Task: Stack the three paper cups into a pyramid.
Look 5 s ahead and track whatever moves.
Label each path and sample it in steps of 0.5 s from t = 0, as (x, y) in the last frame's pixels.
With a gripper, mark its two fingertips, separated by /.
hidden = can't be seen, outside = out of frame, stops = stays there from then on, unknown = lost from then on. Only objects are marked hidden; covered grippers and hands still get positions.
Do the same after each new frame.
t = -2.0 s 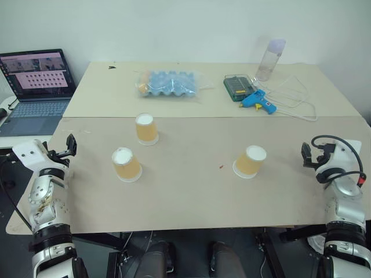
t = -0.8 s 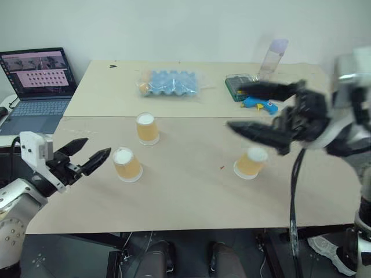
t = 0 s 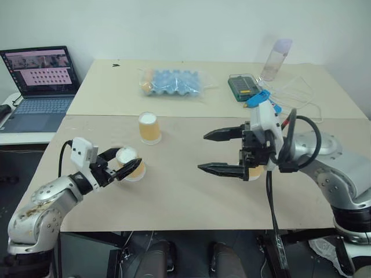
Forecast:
yellow paper cup: (129, 164) (129, 164) (144, 160) (180, 151) (206, 152) (212, 154) stops
yellow paper cup: (150, 129) (150, 129) (151, 128) (154, 127) (154, 127) (154, 127) (154, 127) (154, 127) (154, 127) (155, 126) (157, 124)
left gripper: (142, 159)/(122, 148) (144, 158)/(126, 145) (158, 154)/(141, 140) (193, 149)/(178, 132) (221, 150)/(207, 134) (229, 155)/(219, 136) (215, 148)/(203, 132) (190, 136)/(173, 127) (165, 123)/(143, 122) (162, 121)/(142, 119) (165, 116)/(145, 114)
right gripper: (198, 166)/(203, 137) (201, 153)/(209, 125) (206, 150)/(216, 123) (216, 142)/(229, 116) (224, 138)/(241, 112) (227, 136)/(244, 111) (224, 137)/(241, 112) (220, 139)/(235, 114) (216, 140)/(230, 116) (216, 139)/(231, 115) (217, 137)/(233, 114)

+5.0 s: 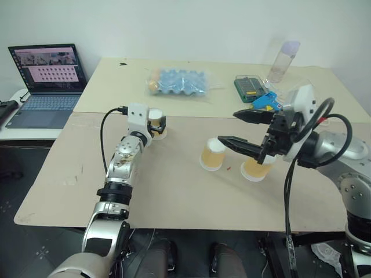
yellow paper cup: (157, 124) (157, 123) (176, 144) (186, 154) (193, 153) (192, 153) (191, 153) (191, 153) (190, 153) stops
left gripper: (165, 116)/(145, 114) (165, 112)/(146, 110) (187, 140)/(176, 123) (198, 152)/(192, 137) (205, 152)/(200, 137) (200, 153)/(194, 133) (189, 149)/(184, 124) (184, 147)/(181, 120) (185, 148)/(182, 120) (186, 146)/(182, 118) (187, 145)/(182, 116)
right gripper: (217, 137)/(233, 114) (219, 138)/(234, 114) (219, 136)/(236, 114) (224, 136)/(242, 113) (227, 133)/(246, 111) (227, 133)/(246, 111) (244, 139)/(264, 118) (267, 153)/(288, 136) (260, 167)/(280, 154) (249, 161)/(269, 150) (247, 156)/(265, 147)

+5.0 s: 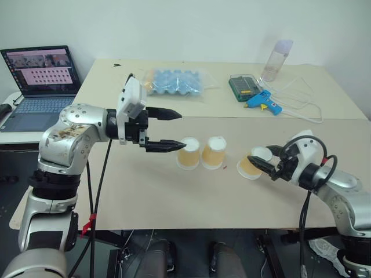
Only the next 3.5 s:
yellow paper cup: (254, 163) (255, 155) (234, 101) (216, 117) (202, 130) stops
left gripper: (187, 145)/(182, 116) (185, 144)/(181, 116) (183, 144)/(178, 115) (182, 145)/(176, 117) (180, 147)/(174, 119) (177, 147)/(172, 118) (177, 145)/(170, 117) (174, 141)/(165, 114)
right gripper: (247, 156)/(265, 147) (249, 149)/(266, 138) (230, 103)/(237, 74) (212, 117)/(216, 94) (198, 129)/(200, 110) (199, 131)/(202, 109) (206, 131)/(209, 107) (227, 129)/(231, 105)

